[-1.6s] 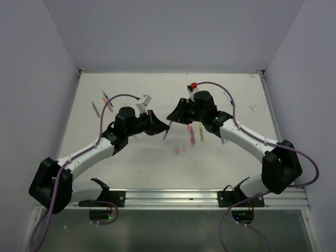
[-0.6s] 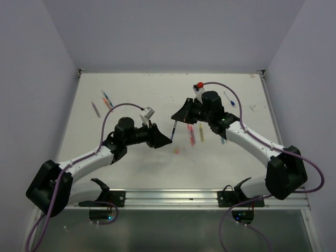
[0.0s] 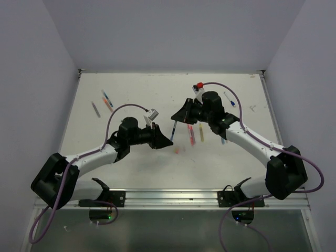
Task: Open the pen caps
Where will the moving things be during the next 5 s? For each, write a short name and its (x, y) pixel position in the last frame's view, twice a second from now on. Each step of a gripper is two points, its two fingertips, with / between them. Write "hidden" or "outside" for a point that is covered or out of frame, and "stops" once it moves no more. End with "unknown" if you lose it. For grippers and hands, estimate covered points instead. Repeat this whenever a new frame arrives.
dark blue pen: (174, 130) (175, 126) (178, 121) (192, 114) (197, 122) (202, 130) (198, 133) (197, 134) (195, 135) stops
robot's left gripper: (171, 142)/(173, 143) (173, 144)/(173, 144) (172, 153)/(173, 153) (168, 151)/(169, 151) (166, 149)/(167, 149) (170, 149)/(171, 149) (170, 148)/(171, 149) (169, 148)/(172, 148) (166, 143)/(170, 144) (146, 122)/(153, 121) (122, 122)/(129, 119)
robot's right gripper: (172, 118)/(173, 118) (172, 117)/(172, 117) (179, 103)/(180, 103) (197, 103)/(198, 103) (204, 116)/(205, 116) (200, 121)/(201, 121) (196, 124)/(197, 124) (194, 126)/(195, 126) (193, 126)/(195, 126) (189, 126)/(197, 126) (169, 130)/(179, 128)

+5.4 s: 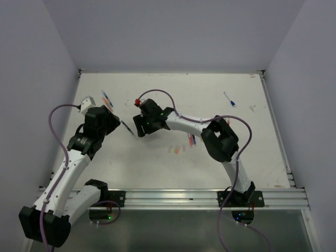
dark green pen: (129, 129) hidden hidden (146, 131) (153, 120) stops
robot's left gripper: (110, 124)/(117, 118) (106, 128)/(113, 122) (101, 132)/(108, 125) (120, 131)/(127, 126) (145, 134)/(150, 133) (152, 137)/(157, 136) (154, 138)/(159, 137) (157, 138)/(158, 138) (157, 140)/(157, 140) (155, 136)/(155, 136) (156, 141)/(156, 141)
robot's right gripper: (140, 135)/(149, 131) (128, 132)/(135, 128) (130, 131)/(130, 130) (149, 133)/(149, 132) (153, 120)/(154, 120) (153, 123)/(154, 123) (153, 127)/(153, 127) (151, 126)/(152, 126) (149, 129)/(151, 129) (152, 125)/(152, 125) (151, 129)/(152, 129)

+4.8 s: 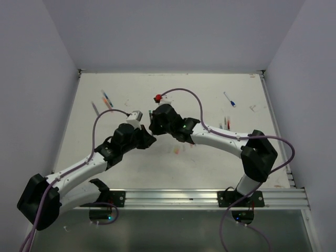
dark green pen: (151, 122) (155, 121) (174, 112) (193, 114) (197, 123) (197, 127) (196, 129) stops
robot's left gripper: (155, 139)/(155, 139) (159, 138)/(159, 138) (157, 140)/(157, 140) (156, 141)/(156, 141) (161, 145)/(161, 145) (163, 145)/(164, 145) (162, 146)/(165, 146) (151, 134)/(159, 133) (117, 104)/(125, 100) (99, 107)/(105, 102) (91, 99)/(97, 95)
robot's right gripper: (152, 127)/(152, 127) (154, 126)/(154, 125) (174, 111)/(175, 111) (196, 117)/(196, 117) (198, 127)/(198, 127) (198, 132)/(198, 132) (197, 133)/(197, 133) (194, 132)/(200, 132) (180, 130)/(189, 128) (174, 138)/(182, 136) (174, 141)/(181, 139)

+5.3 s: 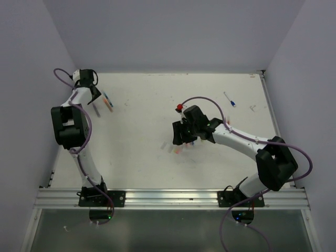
purple pen: (96, 109) (96, 109) (95, 109) (113, 113) (135, 119) (156, 125) (156, 127) (156, 129) (160, 126) (163, 125) (163, 133)
robot's left gripper: (90, 101)/(95, 97) (91, 106)/(96, 103) (91, 105)/(91, 105) (105, 106)/(105, 106) (143, 111)/(143, 111) (157, 116)/(157, 116) (151, 116)/(157, 115) (153, 117)/(158, 116) (159, 115)/(159, 115) (162, 113)/(162, 113) (153, 109)/(153, 109)
robot's right gripper: (174, 143)/(182, 140) (174, 144)/(182, 141) (174, 144)/(182, 141) (172, 144)/(180, 141) (160, 136)/(170, 132) (151, 129)/(157, 128) (153, 132)/(153, 132) (152, 134)/(153, 134) (156, 131)/(157, 131) (163, 128)/(164, 127) (158, 139)/(159, 139)

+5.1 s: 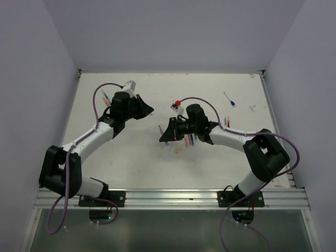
purple pen: (163, 135) (200, 125) (205, 130) (203, 129) (200, 130) (198, 132) stops
robot's left gripper: (152, 109)/(152, 109) (155, 132)/(155, 132) (158, 138)/(159, 138) (160, 139)/(160, 139) (159, 139)/(161, 139) (156, 139)/(160, 138) (152, 136)/(157, 135) (131, 105)/(140, 102) (110, 103)/(117, 100) (109, 107)/(114, 105) (109, 111)/(114, 108)
robot's right gripper: (160, 140)/(161, 140) (197, 129)/(199, 129) (204, 133)/(205, 133) (201, 132)/(202, 132) (198, 132)/(200, 132) (197, 133)/(199, 133) (195, 133)/(198, 133) (186, 132)/(190, 131) (182, 134)/(193, 132) (183, 136)/(193, 133) (182, 136)/(192, 134)

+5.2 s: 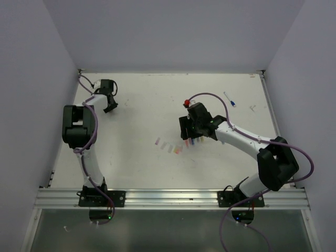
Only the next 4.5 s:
orange pen with brownish barrel: hidden hidden hidden (148, 117) (153, 118) (155, 125) (156, 132) (155, 130) (159, 131) (163, 140)
robot's left gripper: (109, 110)/(111, 108) (104, 116)/(104, 116) (130, 115)/(130, 115) (149, 125)/(149, 125) (152, 125)/(152, 125) (144, 117)/(150, 116) (151, 118)/(156, 118) (157, 120)/(157, 120) (155, 114)/(155, 114) (145, 103)/(145, 103)
robot's right gripper: (182, 136)/(192, 134) (182, 137)/(192, 134) (167, 129)/(177, 127) (150, 118)/(158, 119) (150, 119)/(152, 119) (155, 129)/(155, 129) (154, 134)/(154, 134) (153, 132)/(154, 132) (157, 126)/(158, 125) (162, 143)/(163, 143)

